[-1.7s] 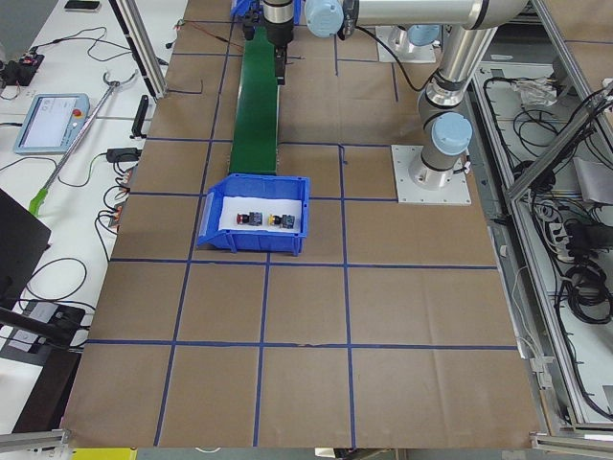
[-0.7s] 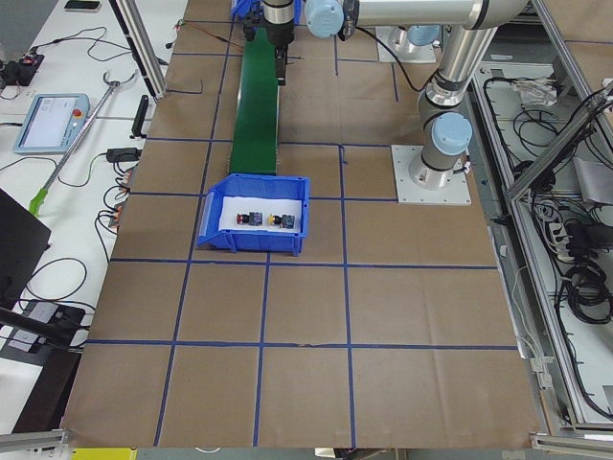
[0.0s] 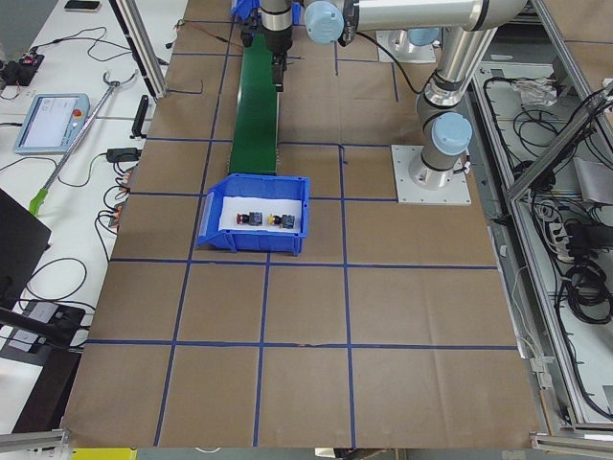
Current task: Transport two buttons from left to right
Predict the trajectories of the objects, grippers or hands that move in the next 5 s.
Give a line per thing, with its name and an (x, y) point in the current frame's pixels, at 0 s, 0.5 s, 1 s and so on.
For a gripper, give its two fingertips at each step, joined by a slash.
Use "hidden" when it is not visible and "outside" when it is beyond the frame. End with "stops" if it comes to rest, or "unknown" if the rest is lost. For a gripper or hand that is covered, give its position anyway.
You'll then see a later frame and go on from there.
yellow push button: (282, 221) (282, 221) (282, 221) (282, 221) (282, 221) (282, 221) (282, 221) (282, 221) (277, 211) (269, 191) (260, 170)
robot's left gripper: (278, 96)/(281, 76) (275, 137)/(278, 114) (279, 189)/(282, 162) (275, 207)/(278, 180) (275, 217)/(278, 191) (278, 226)/(280, 202) (276, 231)/(279, 207) (279, 230)/(281, 211) (278, 226)/(279, 216) (271, 212)/(273, 201) (262, 183)/(263, 172)

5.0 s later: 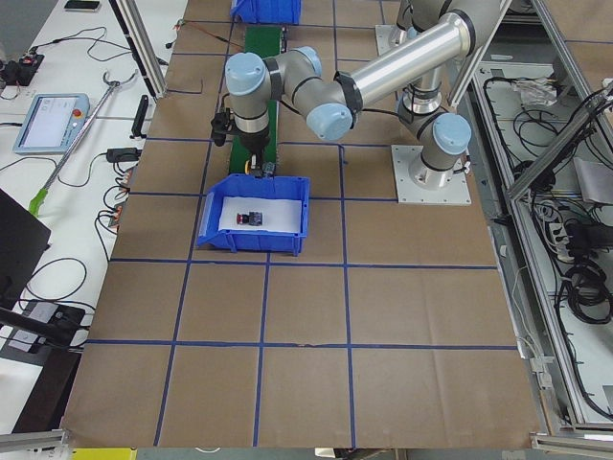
yellow push button: (260, 169) (254, 152) (249, 135) (251, 135) (253, 138) (253, 134) (254, 131) (254, 128) hidden hidden hidden
robot's left gripper: (260, 180)/(262, 169) (253, 143)/(253, 133) (247, 136)/(246, 128) (252, 144)/(251, 136) (251, 146)/(250, 133) (246, 125)/(245, 105) (241, 129)/(243, 108) (244, 179)/(248, 154) (250, 204)/(254, 178) (250, 216)/(253, 191) (247, 226)/(250, 203)

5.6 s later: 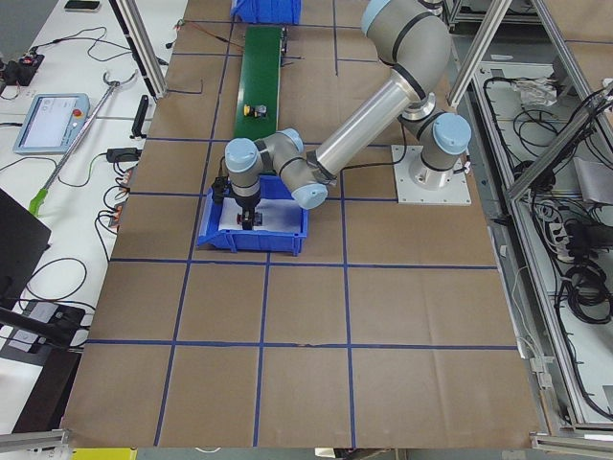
yellow push button: (255, 111) (255, 107) (256, 104) hidden hidden (257, 92) hidden hidden hidden hidden hidden
red push button: (249, 218) (246, 215) (242, 211) (240, 195) (239, 170) (239, 136) (244, 137) (249, 145) stops
robot's left gripper: (250, 230)/(253, 207) (250, 226)/(252, 213) (245, 222)/(247, 212) (241, 200)/(243, 189) (238, 167)/(240, 156) (241, 137)/(243, 127) (248, 145)/(249, 136) (251, 150)/(253, 141) (250, 150)/(252, 141) (250, 150)/(252, 140) (242, 149)/(247, 129)
robot's right gripper: outside outside outside outside outside outside outside outside (275, 4)/outside (270, 12)/outside (271, 18)/(272, 6)

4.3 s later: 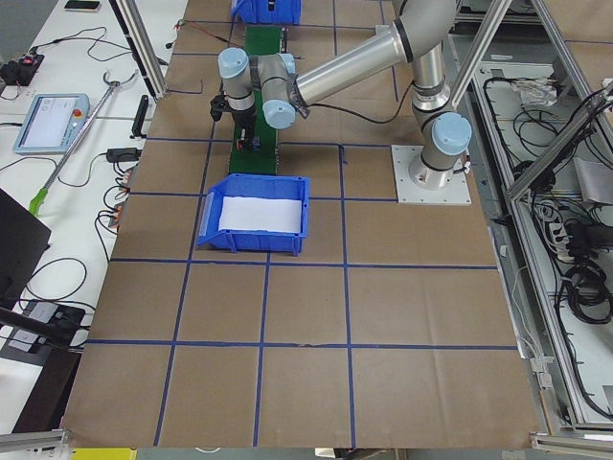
yellow push button: hidden hidden (258, 71) (258, 69) (259, 65) (259, 62) (260, 59) (260, 56) (260, 53) (260, 49) (260, 45)
red push button: (249, 144) (249, 142) (250, 140) (250, 135) (251, 130) (251, 125) (252, 121) (252, 117) (253, 113) (253, 109) (253, 105)
robot's left gripper: (250, 149)/(252, 141) (245, 151)/(250, 132) (239, 140)/(244, 120) (250, 116)/(256, 95) (276, 94)/(281, 74) (292, 92)/(296, 73) stops
robot's right gripper: (272, 10)/outside (271, 16)/(272, 4) (271, 19)/(272, 6) (271, 22)/(272, 9) (269, 23)/(270, 10) (268, 28)/(269, 15) (263, 38)/(265, 25) (261, 47)/(264, 34) (263, 48)/(266, 36) (265, 54)/(268, 41) (266, 54)/(267, 46)

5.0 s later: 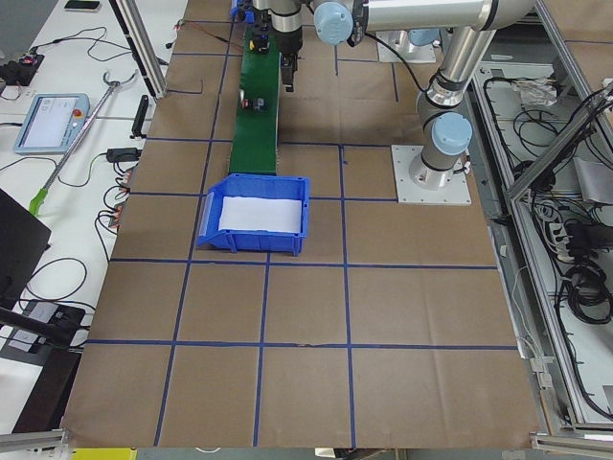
red push button: (253, 104) (253, 100) (254, 96) (254, 92) (255, 88) (255, 84) (255, 80) (256, 75) (256, 72) (257, 69) (257, 65)
robot's right gripper: (265, 53)/(267, 46) (259, 34)/(260, 28) outside outside outside (285, 5)/(284, 0) (290, 7)/(289, 2) (289, 6)/outside outside outside outside

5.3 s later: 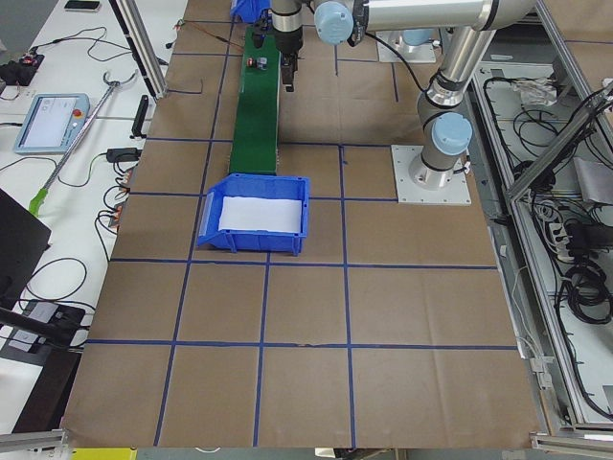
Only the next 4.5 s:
red push button: (257, 62) (257, 59) (257, 55) (258, 51) (258, 48) (258, 45) (258, 35) (259, 26) hidden hidden
robot's right gripper: outside outside (254, 20)/(256, 7) (253, 35)/(256, 22) (256, 43)/(259, 30) (261, 51)/(264, 38) (261, 48)/(263, 41) (256, 24)/(257, 19) outside outside

